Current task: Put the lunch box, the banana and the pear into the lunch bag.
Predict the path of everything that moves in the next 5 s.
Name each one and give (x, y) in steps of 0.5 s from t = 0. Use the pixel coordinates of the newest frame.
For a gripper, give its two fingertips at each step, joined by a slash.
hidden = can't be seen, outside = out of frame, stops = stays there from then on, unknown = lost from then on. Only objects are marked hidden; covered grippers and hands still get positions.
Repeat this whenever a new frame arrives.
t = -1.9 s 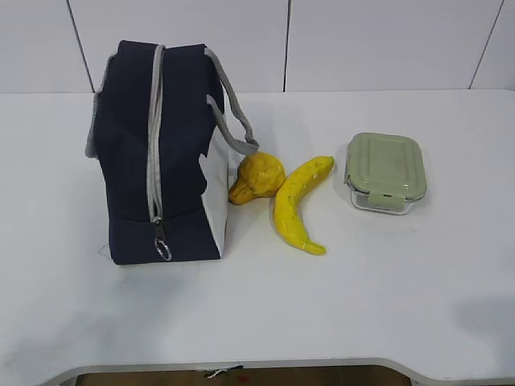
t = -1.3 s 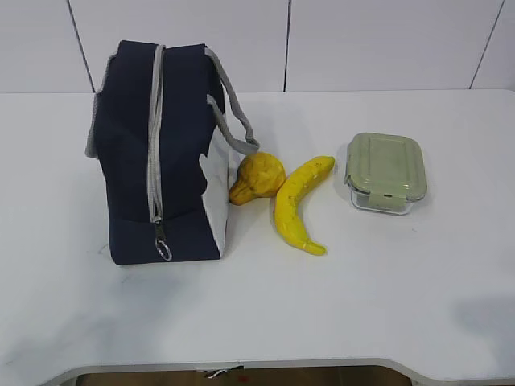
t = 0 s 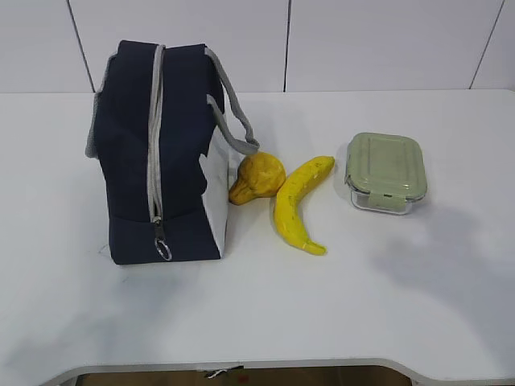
green-lidded lunch box: (386, 172) (386, 172) (386, 172) (386, 172) (386, 172) (386, 172) (386, 172) (386, 172) (383, 172) (376, 172) (376, 172)
robot's right gripper: outside outside (449, 110)/(485, 132) (462, 124)/(480, 150) (464, 111)/(480, 135) (447, 143)/(462, 168) (420, 149)/(438, 177) (407, 159)/(424, 185) (394, 155)/(410, 180) (386, 158)/(403, 182) (388, 160)/(402, 181)

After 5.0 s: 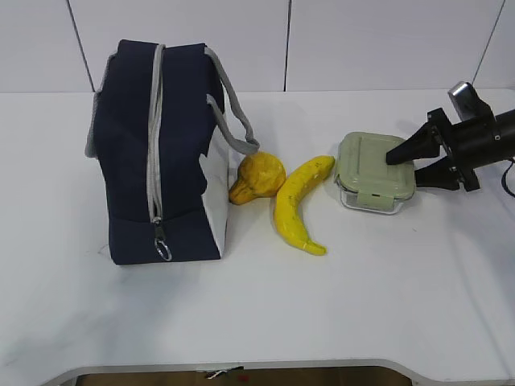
navy lunch bag: (163, 153) (163, 153) (163, 153) (163, 153) (163, 153) (163, 153) (163, 153) (163, 153) (160, 151) (136, 149) (143, 139)
green-lidded lunch box: (376, 172) (374, 172) (374, 172) (376, 164) (385, 123) (327, 77) (279, 37) (260, 31) (203, 43) (217, 97) (190, 104)
robot's left gripper: outside outside outside outside outside outside outside/(0, 96) (79, 75)/(107, 63) (110, 89)/(113, 88) (111, 59)/(112, 59) (158, 50)/(159, 49)
robot's right gripper: (388, 160)/(402, 181) (389, 161)/(400, 178) (389, 161)/(400, 177) (391, 154)/(403, 170) (402, 111)/(413, 131) (349, 65)/(361, 87) (300, 14)/(313, 39) (285, 7)/(298, 33) (232, 16)/(249, 42) (232, 75)/(251, 92) (196, 84)/(215, 103)

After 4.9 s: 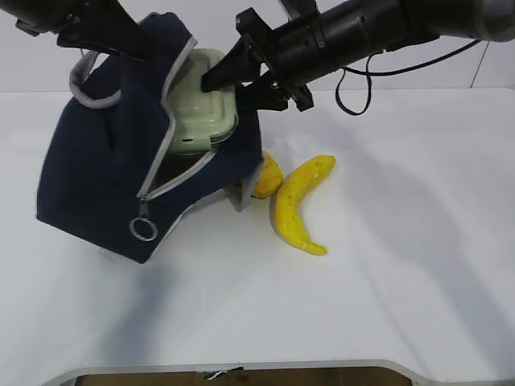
navy lunch bag: (142, 140) (144, 137) (149, 144) (149, 145) (150, 148) (149, 151) (146, 150) (142, 150) stops
green-lidded lunch box: (193, 103) (175, 112) (175, 135) (174, 141) (169, 147) (164, 149) stops
robot's left gripper: (148, 51)/(149, 51) (166, 56)/(168, 56) (175, 76)/(176, 75) (175, 74)/(176, 73) (176, 78)/(177, 78) (175, 95)/(176, 94) (132, 97)/(134, 96) (116, 100)/(117, 100) stops
robot's right gripper: (206, 85)/(225, 104) (183, 83)/(202, 101) (188, 114)/(208, 130) (192, 134)/(211, 149) (192, 141)/(214, 158) (215, 151)/(235, 170) (253, 118)/(278, 125) (302, 127)/(332, 131) (294, 147)/(325, 155) (294, 162)/(325, 171) (292, 169)/(322, 178)

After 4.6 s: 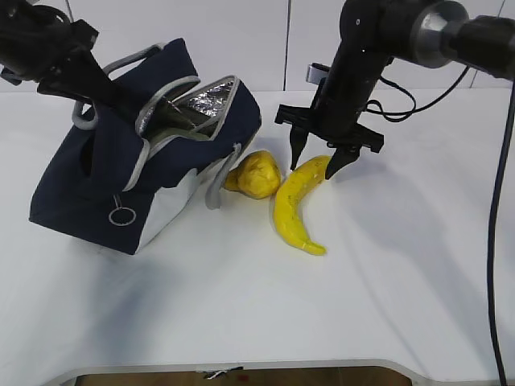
yellow banana: (296, 204) (296, 202) (296, 201) (304, 199) (321, 200) (321, 203) (321, 203) (321, 203) (323, 203) (319, 170) (273, 129)
robot's left gripper: (115, 102)/(117, 102) (115, 103)/(117, 102) (115, 103)/(116, 103) (115, 104)/(116, 104) (115, 105)/(116, 105) (115, 106)/(116, 105) (115, 106)/(116, 105) (115, 106)/(116, 106) (114, 107)/(115, 107) (115, 109)/(117, 109) (139, 88)/(140, 87)
robot's right gripper: (294, 165)/(325, 173) (290, 170)/(321, 179) (288, 171)/(318, 180) (290, 172)/(315, 180) (295, 169)/(313, 173) (294, 166)/(325, 170) (290, 165)/(323, 170) (293, 165)/(326, 170) (292, 176)/(318, 180) (288, 156)/(306, 159) (252, 78)/(271, 88)

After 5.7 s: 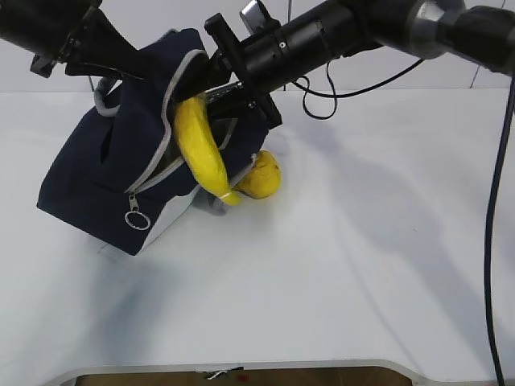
navy lunch bag: (146, 146) (146, 142) (148, 135) (152, 130) (155, 125) (155, 126) (154, 126) (152, 130) (144, 132) (141, 133) (140, 134)
green-lidded lunch box: (167, 150) (167, 145) (168, 138) (171, 134) (172, 130) (171, 134) (169, 138) (166, 142) (151, 145) (146, 145) (145, 146)
yellow banana: (201, 148) (183, 121) (176, 103) (174, 92) (170, 83) (172, 99) (175, 121) (174, 119) (159, 108) stops
robot's left gripper: (145, 73)/(146, 72) (146, 73)/(147, 72) (146, 69)/(147, 68) (146, 68)/(147, 67) (146, 62)/(147, 61) (143, 62)/(144, 61) (143, 69)/(144, 68) (140, 75)/(141, 74) (105, 75)/(106, 74) (70, 91)/(71, 90) (65, 96)/(66, 95)
robot's right gripper: (184, 97)/(198, 115) (176, 65)/(187, 85) (169, 36)/(177, 59) (168, 28)/(175, 52) (163, 17)/(169, 42) (164, 15)/(170, 40) (161, 1)/(171, 47) (181, 3)/(194, 45) (241, 38)/(270, 57) (267, 86)/(301, 80) (268, 132)/(300, 123)

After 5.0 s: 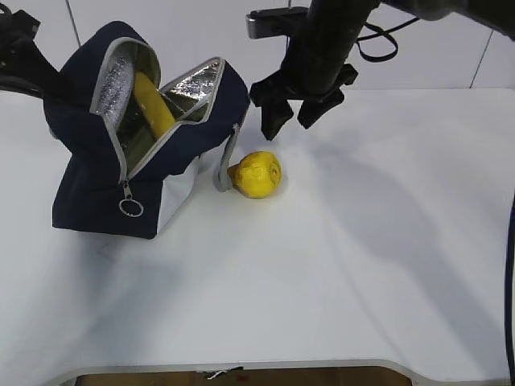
robot's left gripper: (65, 96)/(66, 95) (63, 97)/(65, 96) (61, 99)/(62, 99) (60, 100)/(61, 100) (60, 100)/(61, 100) (60, 100)/(61, 100) (60, 101)/(61, 100) (60, 100)/(61, 99) (59, 101)/(60, 101) (56, 104)/(57, 104) (54, 106)/(55, 105)
robot's right gripper: (268, 132)/(300, 123) (253, 157)/(288, 149) (242, 159)/(274, 147) (239, 167)/(271, 156) (243, 169)/(269, 159) (244, 164)/(268, 157) (243, 166)/(273, 160) (248, 156)/(280, 147) (245, 162)/(275, 151) (241, 165)/(275, 151) (230, 171)/(263, 154)

